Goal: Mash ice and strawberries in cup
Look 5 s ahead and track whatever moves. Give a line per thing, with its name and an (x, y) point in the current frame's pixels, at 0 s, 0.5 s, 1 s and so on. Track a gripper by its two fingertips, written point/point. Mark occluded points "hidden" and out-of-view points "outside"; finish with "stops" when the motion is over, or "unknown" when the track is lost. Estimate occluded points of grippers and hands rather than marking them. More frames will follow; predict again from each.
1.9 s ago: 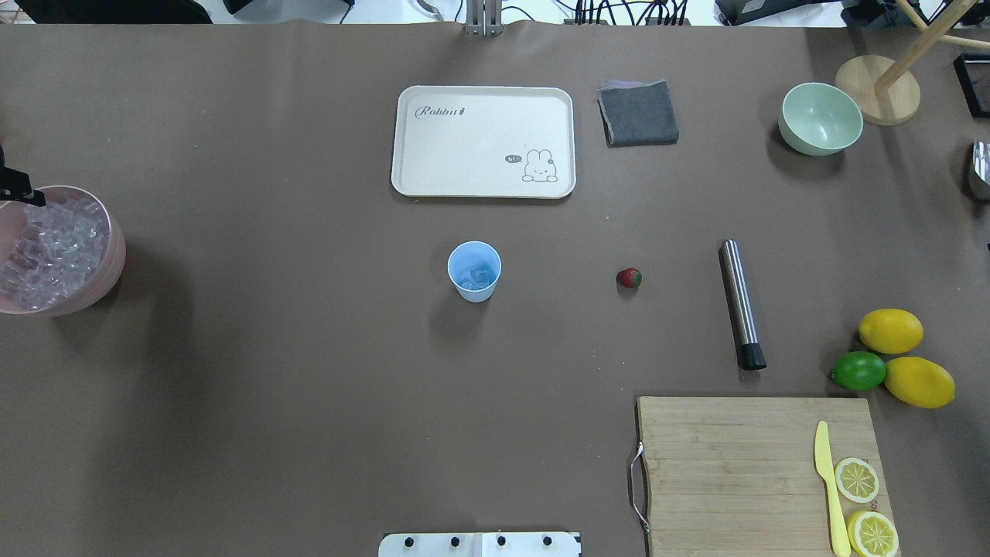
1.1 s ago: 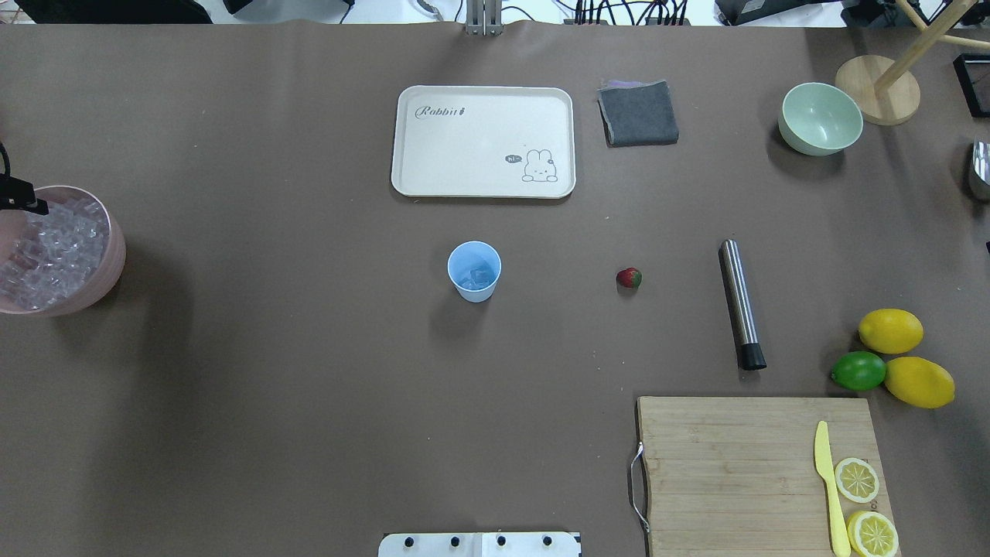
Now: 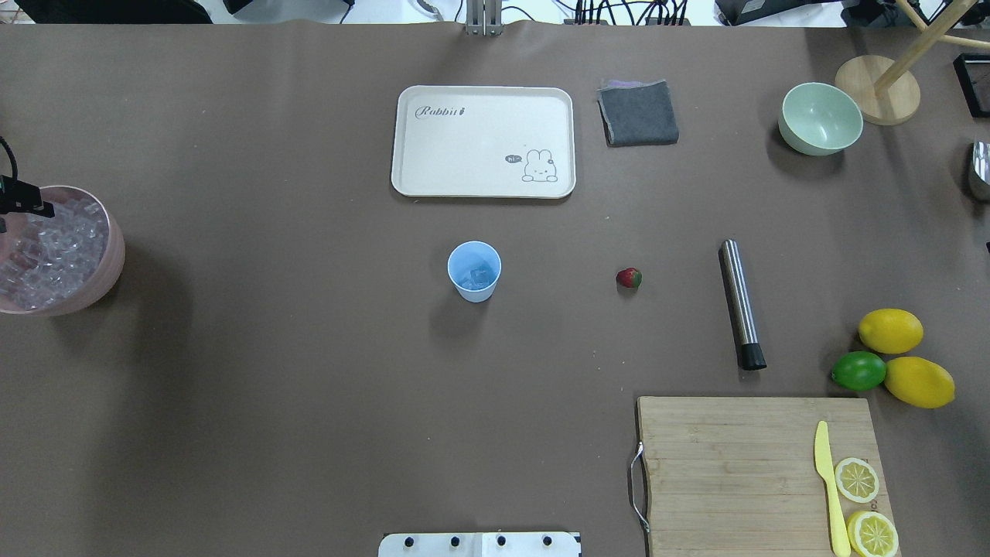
robot's left gripper: (4, 225)/(49, 212) (16, 230)/(58, 217) (22, 229)/(58, 220) (22, 227)/(57, 218) (26, 224)/(55, 217) (37, 216)/(47, 214) (33, 217)/(54, 212) (25, 222)/(57, 219) (26, 229)/(57, 228) stops

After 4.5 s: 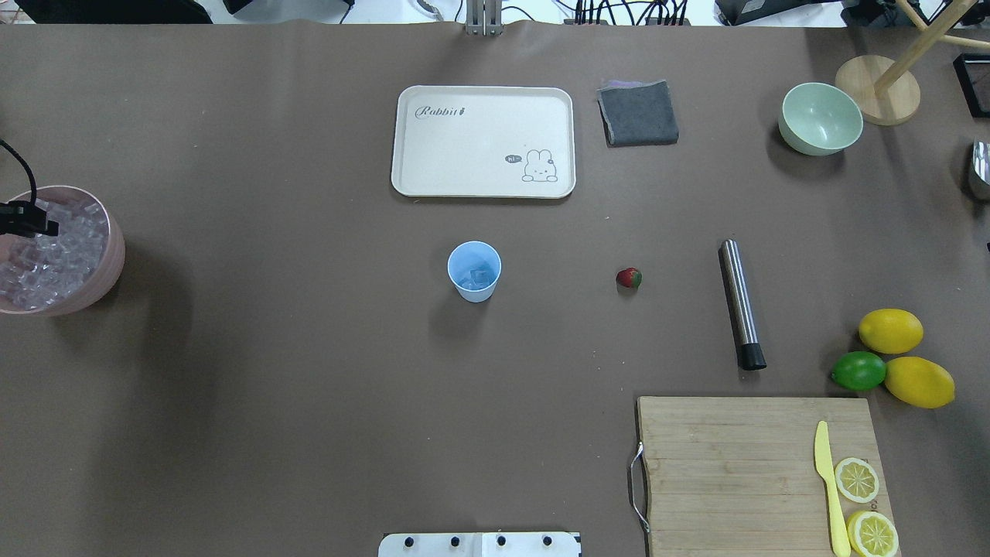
robot's left gripper: (31, 231)/(55, 230) (32, 231)/(54, 230) (33, 232)/(54, 231) (41, 231)/(47, 231) (43, 231)/(46, 231) (31, 231)/(56, 230) (34, 235)/(60, 234) (39, 237)/(55, 236) (45, 234)/(50, 234) (47, 234)/(52, 234) (5, 263)/(31, 264)

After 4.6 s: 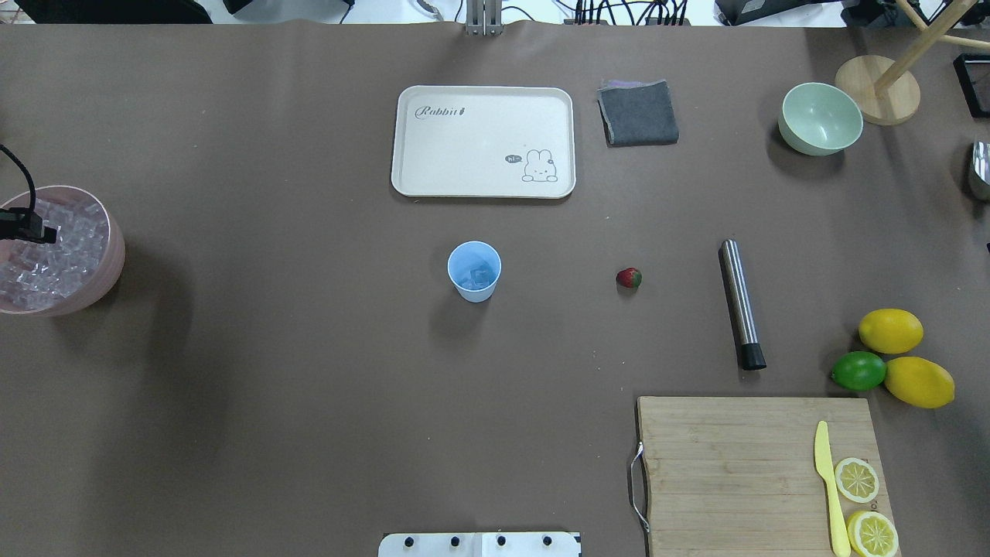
clear ice cube: (45, 285) (45, 285) (45, 285) (45, 285) (45, 285) (45, 285) (45, 285) (45, 285) (45, 285) (68, 242) (128, 201)
robot's left gripper: (44, 238)/(49, 238) outside/(30, 269) (11, 277)/(47, 282) (20, 284)/(55, 291) (18, 289)/(53, 296) (23, 294)/(54, 300) (28, 295)/(51, 300) (33, 295)/(48, 298) (34, 292)/(49, 295) (47, 241)/(62, 243) (109, 188)/(125, 190)

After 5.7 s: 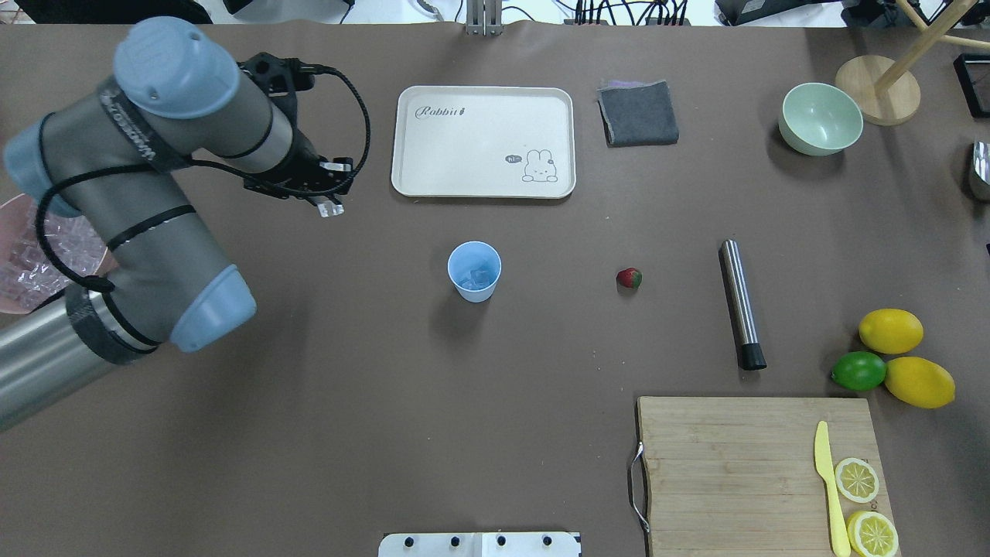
clear ice cube: (329, 206) (415, 227) (473, 243) (476, 261) (472, 272) stops
robot's left gripper: (317, 198)/(335, 197) (419, 221)/(437, 217) (456, 242)/(474, 237) (444, 257)/(484, 245) (398, 261)/(464, 252) (250, 209)/(321, 218) (41, 151)/(114, 170) outside outside outside outside
robot's right gripper: outside outside outside outside outside outside outside outside (985, 242)/outside (807, 214)/(872, 208) (675, 241)/(735, 229)

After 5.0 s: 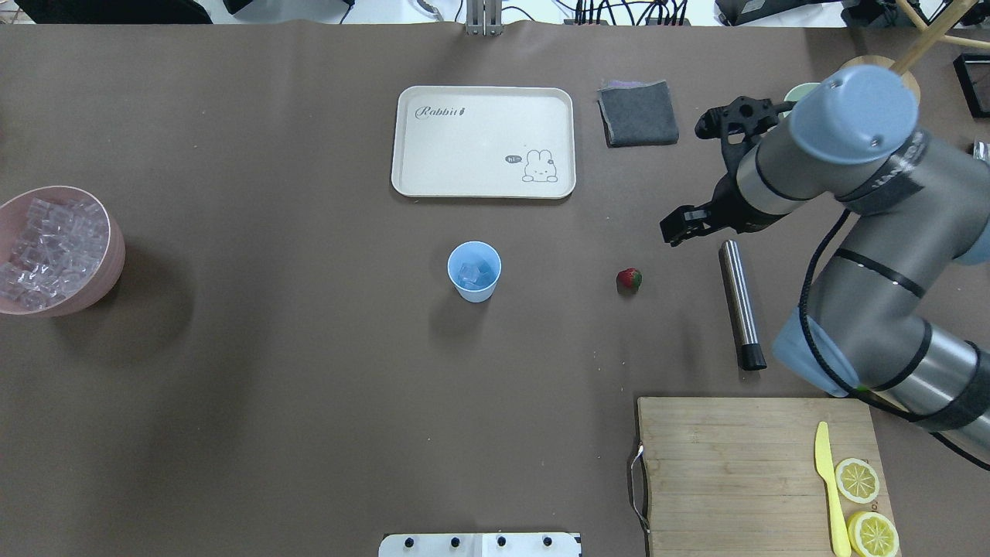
red strawberry: (628, 278) (628, 278) (628, 278) (624, 275) (616, 270) (608, 264) (549, 236) (485, 230) (465, 242) (480, 270) (481, 275)
robot's right gripper: (671, 242)/(731, 230) (622, 266)/(680, 256) (600, 273)/(654, 266) (602, 279)/(651, 273) (612, 282)/(643, 278) (598, 270)/(618, 267) (531, 238)/(552, 235) (462, 227)/(485, 223) (448, 240)/(471, 235) (460, 242)/(494, 234) (462, 256)/(524, 243)

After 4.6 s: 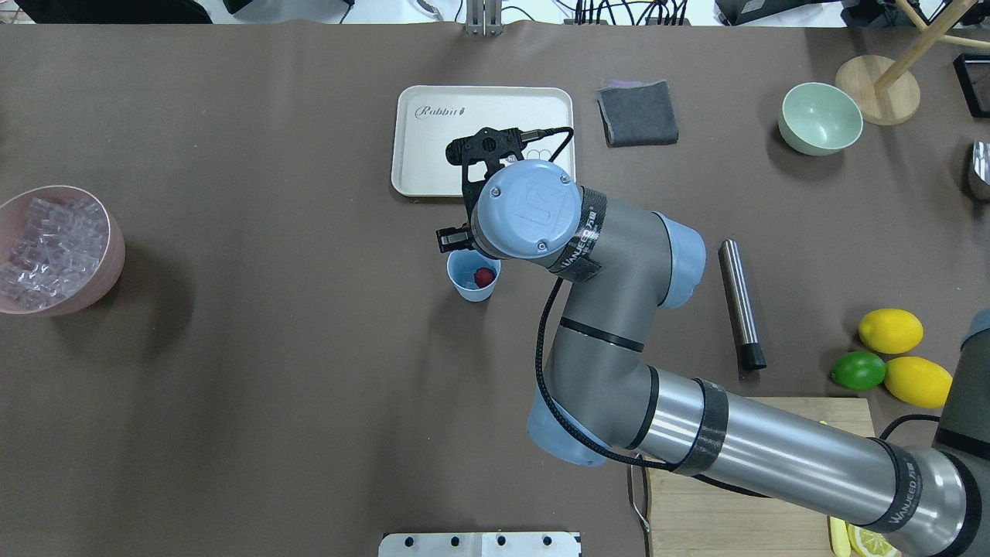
robot's right gripper: (459, 242)/(506, 232) (472, 255)/(534, 243) (548, 225)/(612, 214) (650, 221)/(714, 214) (697, 231)/(759, 226) (707, 253)/(767, 251) (716, 265)/(773, 265) (707, 274)/(760, 274) (705, 285)/(750, 284) (709, 289)/(747, 289) (719, 291)/(735, 291)

